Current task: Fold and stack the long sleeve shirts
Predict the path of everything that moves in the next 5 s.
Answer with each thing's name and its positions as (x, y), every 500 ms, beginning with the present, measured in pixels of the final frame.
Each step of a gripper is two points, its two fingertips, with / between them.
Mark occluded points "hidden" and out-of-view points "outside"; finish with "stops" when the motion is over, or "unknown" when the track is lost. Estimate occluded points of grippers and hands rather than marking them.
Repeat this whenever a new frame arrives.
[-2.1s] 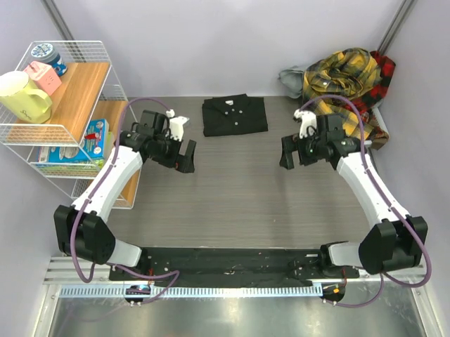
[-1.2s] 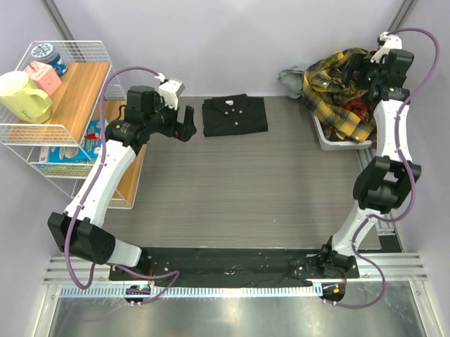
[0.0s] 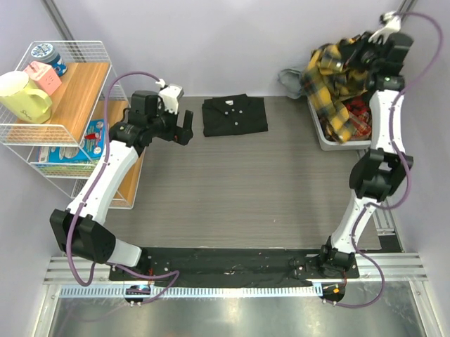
yellow plaid long sleeve shirt: (339, 83) (299, 107) (289, 159) (291, 183) (285, 182) (279, 182) (281, 183) (281, 183) (281, 182) (287, 177) (290, 192)
robot's left gripper: (170, 126)/(193, 134) (167, 124)/(191, 131) (181, 149)/(199, 161) (208, 176)/(222, 185) (209, 176)/(209, 176) (176, 144)/(176, 144) (209, 87)/(210, 87) (177, 163)/(198, 170) (192, 176)/(195, 177) (292, 134)/(292, 135) (233, 142)/(244, 149)
robot's right gripper: (339, 49)/(339, 49) (319, 3)/(319, 3) (346, 131)/(365, 133) (313, 171)/(332, 164) (307, 182)/(325, 172) (307, 183)/(322, 173) (301, 156)/(318, 145) (248, 149)/(262, 132) (263, 139)/(280, 124) (314, 120)/(336, 112) (308, 134)/(329, 124)

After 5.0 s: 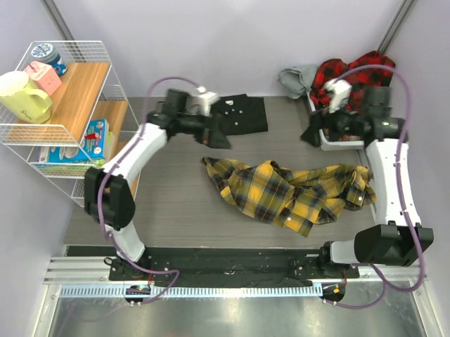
yellow plaid long sleeve shirt: (290, 192) (290, 192) (290, 192) (290, 177) (299, 168) (308, 160) (293, 143) (273, 122) (267, 114) (246, 101) (249, 134)
robot's left gripper: (222, 141)/(234, 147) (173, 155)/(190, 158) (168, 163)/(187, 165) (186, 163)/(203, 167) (229, 151)/(239, 155) (266, 153)/(267, 153) (214, 107)/(215, 107) (232, 139)/(243, 139) (216, 130)/(216, 130) (179, 65)/(179, 65) (240, 126)/(240, 127)
robot's right gripper: (300, 138)/(320, 126) (228, 190)/(235, 167) (224, 195)/(228, 185) (257, 126)/(257, 126) (297, 87)/(297, 86) (302, 75)/(302, 74) (284, 45)/(285, 45) (282, 38)/(283, 38) (302, 33)/(303, 32) outside (361, 84)/(377, 78)

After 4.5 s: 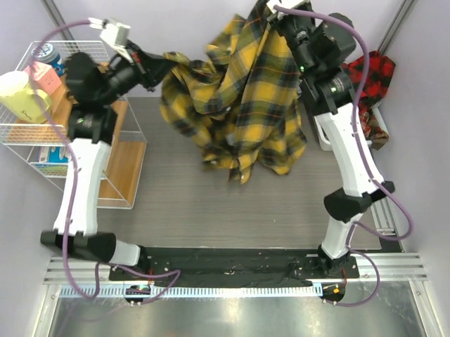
yellow plaid long sleeve shirt: (240, 98) (250, 138) (251, 155) (250, 164) (251, 166) (250, 168) (250, 169) (251, 172) (252, 173) (256, 171) (260, 171)
robot's left gripper: (176, 60)/(176, 60) (250, 137)/(251, 140) (214, 154)/(221, 166) (190, 161)/(196, 170) (185, 185)/(187, 189) (189, 167)/(194, 174) (174, 175)/(176, 180) (178, 196)/(184, 210) (184, 221)/(181, 241) (218, 217)/(218, 217) (265, 244)/(265, 244)
robot's right gripper: outside (358, 92)/(381, 84) (337, 147)/(360, 130) (284, 189)/(293, 180) (307, 218)/(313, 211) (312, 194)/(321, 186) (300, 212)/(308, 204) (316, 216)/(325, 206) (310, 205)/(320, 195) (310, 204)/(320, 195) (308, 199)/(319, 190)

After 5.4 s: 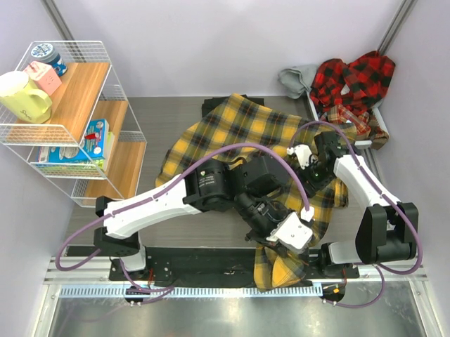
yellow plaid long sleeve shirt: (262, 173) (264, 177) (265, 183) (265, 183) (266, 186) (270, 188) (272, 190) (270, 191) (258, 196) (238, 203) (239, 202)
robot's left gripper: (287, 258)/(287, 258) (320, 248)/(305, 265) (189, 190)/(187, 211) (178, 190)/(173, 208) (172, 211)/(172, 211) (195, 221)/(195, 221) (173, 179)/(176, 194) (179, 170)/(193, 178) (156, 193)/(156, 194) (147, 179)/(158, 189) (174, 138)/(187, 148)
robot's right gripper: (305, 197)/(315, 188) (303, 193)/(313, 184) (302, 210)/(310, 199) (307, 217)/(314, 206) (321, 213)/(329, 203) (320, 194)/(329, 183) (302, 229)/(307, 217) (312, 226)/(317, 214) (308, 219)/(314, 206) (311, 229)/(314, 216) (286, 151)/(301, 138)

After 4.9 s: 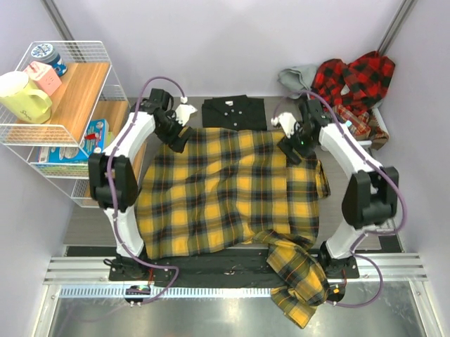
yellow plaid long sleeve shirt: (239, 202) (239, 202) (234, 211) (231, 215) (231, 216) (231, 216) (231, 216) (231, 215) (232, 213) (236, 205) (240, 197)
robot's left gripper: (171, 141)/(183, 151) (174, 142)/(189, 153) (170, 139)/(186, 151) (168, 152)/(184, 164) (172, 145)/(189, 156) (173, 152)/(188, 160) (176, 165)/(179, 166) (175, 167)/(179, 169) (172, 172)/(172, 172) (170, 174)/(170, 174) (173, 153)/(180, 156)
robot's right gripper: (292, 163)/(303, 150) (277, 140)/(286, 131) (267, 165)/(267, 165) (263, 203)/(270, 184) (255, 176)/(270, 170) (251, 183)/(257, 182) (252, 170)/(260, 167) (248, 178)/(253, 177) (256, 157)/(257, 157) (275, 125)/(276, 125) (270, 62)/(271, 62)

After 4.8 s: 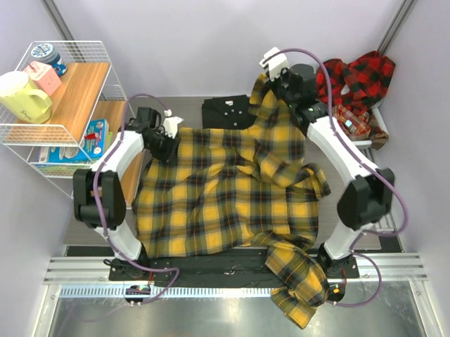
robot's left gripper: (172, 160)/(177, 163) (174, 155)/(182, 159) (164, 159)/(179, 166) (161, 169)/(175, 179) (164, 157)/(179, 168) (165, 137)/(181, 142) (183, 145)/(184, 145) (200, 160)/(211, 174) (201, 146)/(211, 154) (208, 165)/(208, 165) (147, 112)/(166, 125)
robot's right gripper: (275, 77)/(276, 77) (261, 81)/(275, 66) (278, 121)/(295, 102) (293, 188)/(307, 174) (301, 186)/(314, 173) (285, 162)/(299, 151) (278, 154)/(291, 146) (277, 156)/(290, 148) (281, 167)/(294, 160) (293, 178)/(306, 171) (298, 181)/(312, 173)

